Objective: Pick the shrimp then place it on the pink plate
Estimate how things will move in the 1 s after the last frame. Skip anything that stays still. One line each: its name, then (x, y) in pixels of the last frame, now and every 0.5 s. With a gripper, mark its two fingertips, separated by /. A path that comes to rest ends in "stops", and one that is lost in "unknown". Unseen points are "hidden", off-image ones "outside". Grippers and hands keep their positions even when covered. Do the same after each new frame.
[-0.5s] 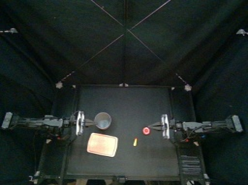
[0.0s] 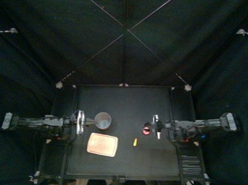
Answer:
right gripper: (142, 126)/(142, 128) (135, 134)/(138, 142) (132, 141)/(136, 150)

